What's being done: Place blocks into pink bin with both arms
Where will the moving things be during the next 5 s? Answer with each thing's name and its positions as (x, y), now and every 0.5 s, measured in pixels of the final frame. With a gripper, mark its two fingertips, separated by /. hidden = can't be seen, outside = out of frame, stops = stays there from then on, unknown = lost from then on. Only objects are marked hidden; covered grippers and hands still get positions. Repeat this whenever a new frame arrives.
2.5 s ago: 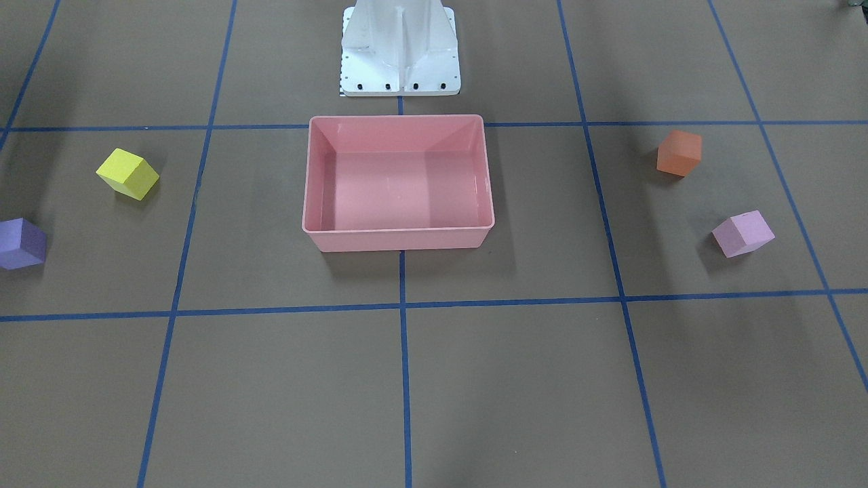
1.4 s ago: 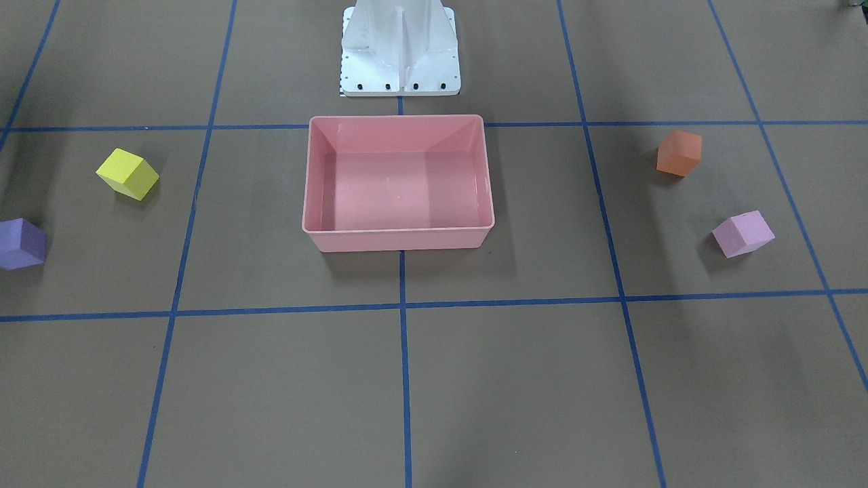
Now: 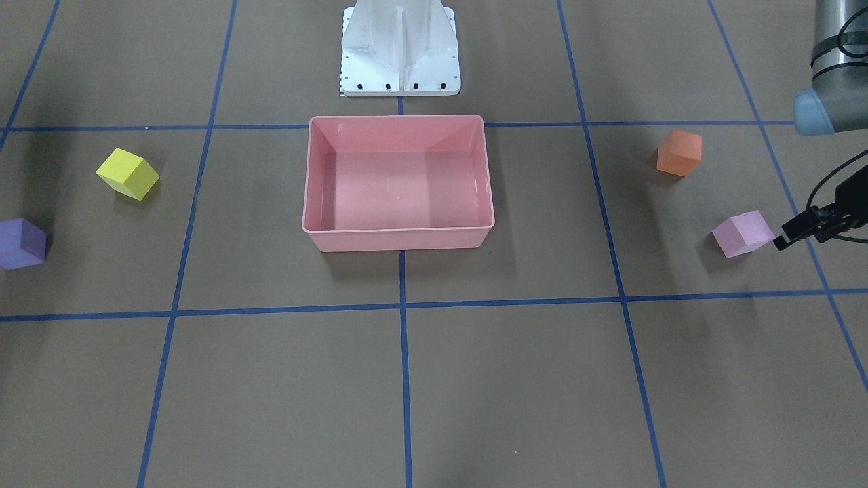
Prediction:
light pink cube: (743, 233) (743, 233) (743, 233) (726, 231) (646, 222) (571, 213) (511, 202) (451, 191) (403, 182) stops
robot's left gripper: (815, 240)/(776, 247) (778, 239)/(738, 245) (767, 232)/(727, 238) (749, 233)/(722, 236) (701, 229)/(676, 231) (556, 207)/(531, 208) (445, 169)/(418, 167) (445, 164)/(405, 160) stops
robot's right gripper: outside outside outside outside outside outside outside outside (15, 227)/outside (24, 227)/outside (36, 229)/outside

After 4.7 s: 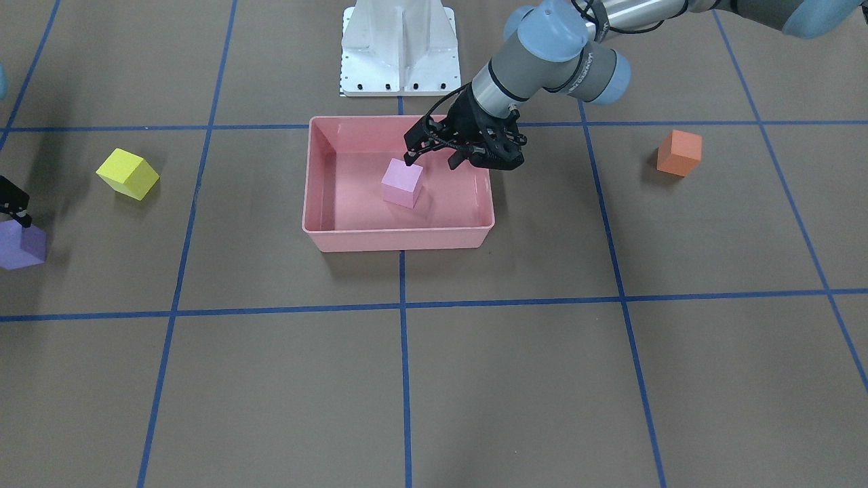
purple cube: (20, 244) (39, 244) (58, 244) (102, 234) (237, 187) (344, 149) (361, 156) (368, 159) stops
robot's left gripper: (448, 166)/(408, 162) (451, 168)/(411, 164) (457, 171)/(417, 168) (493, 182)/(453, 178) (577, 191)/(537, 182) (637, 194)/(598, 182) (676, 185)/(637, 173) (704, 161)/(663, 148) (726, 154)/(681, 141) (721, 146)/(678, 133) (714, 148)/(671, 136)
robot's right gripper: (29, 227)/outside (39, 230)/outside (49, 240)/(14, 247) (116, 230)/(84, 236) (263, 190)/(234, 194) (380, 134)/(349, 134) (404, 122)/(359, 122) (371, 144)/(319, 144) (311, 167)/(254, 170) (240, 171)/(179, 179) (192, 170)/(128, 181)

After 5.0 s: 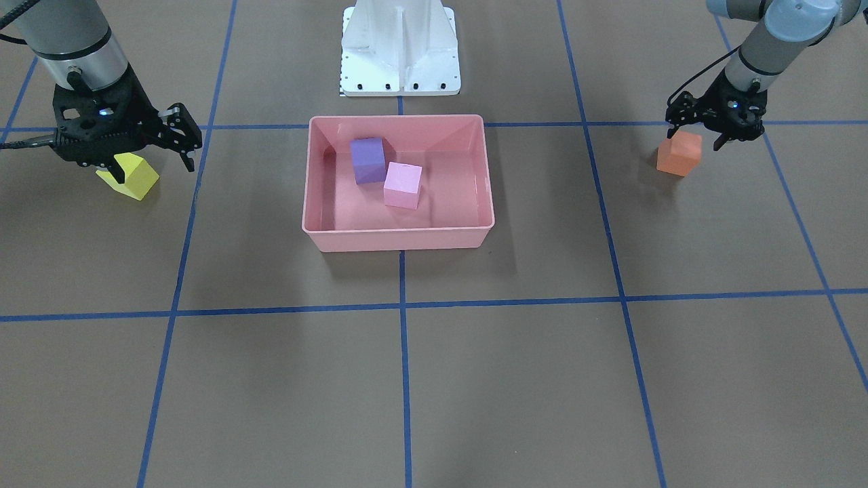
orange cube: (679, 153) (679, 153) (677, 153) (663, 153) (626, 156) (584, 162) (528, 176) (473, 190) (458, 194) stops
robot's left gripper: (714, 148)/(671, 136) (706, 159)/(664, 148) (691, 161)/(654, 151) (674, 155)/(648, 146) (628, 162)/(601, 154) (524, 156)/(493, 151) (458, 146)/(413, 140) stops
robot's right gripper: (191, 169)/(127, 180) (182, 167)/(117, 178) (182, 167)/(117, 178) (181, 167)/(116, 178) (158, 168)/(92, 181) (135, 174)/(72, 188) (124, 191)/(64, 204) (107, 186)/(55, 188) (126, 181)/(81, 174) (129, 175)/(87, 166) (138, 175)/(97, 166)

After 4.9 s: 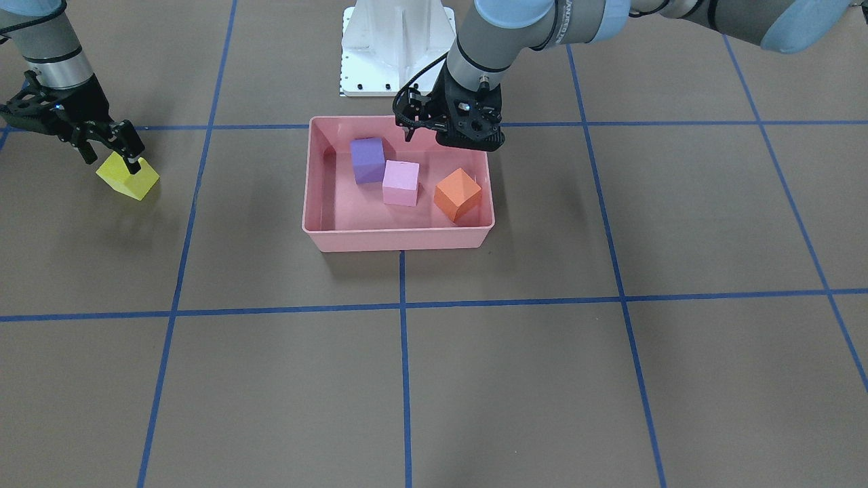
yellow cube: (128, 174) (128, 174) (126, 174) (141, 173) (177, 174) (247, 190) (316, 207) (348, 214) (355, 213) stops
robot's left gripper: (459, 144)/(409, 138) (461, 145)/(411, 139) (463, 146)/(414, 141) (464, 146)/(415, 141) (518, 148)/(470, 141) (593, 159)/(545, 147) (607, 162)/(559, 149) (631, 168)/(582, 155) (765, 186)/(710, 171) outside/(845, 163) outside
robot's right gripper: (137, 175)/(96, 165) (141, 175)/(100, 165) (144, 177)/(104, 167) (146, 179)/(117, 172) (195, 176)/(166, 171) (276, 155)/(245, 154) (346, 132)/(303, 130) (324, 139)/(270, 134) (206, 167)/(142, 170) outside outside

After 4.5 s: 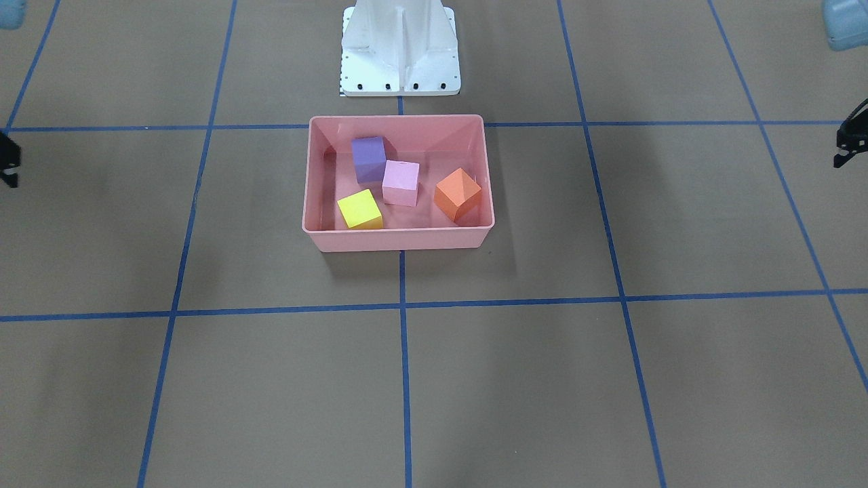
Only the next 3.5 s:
robot's left gripper: outside/(839, 165) outside outside outside stops
robot's right gripper: (12, 183)/outside outside outside outside outside outside outside outside

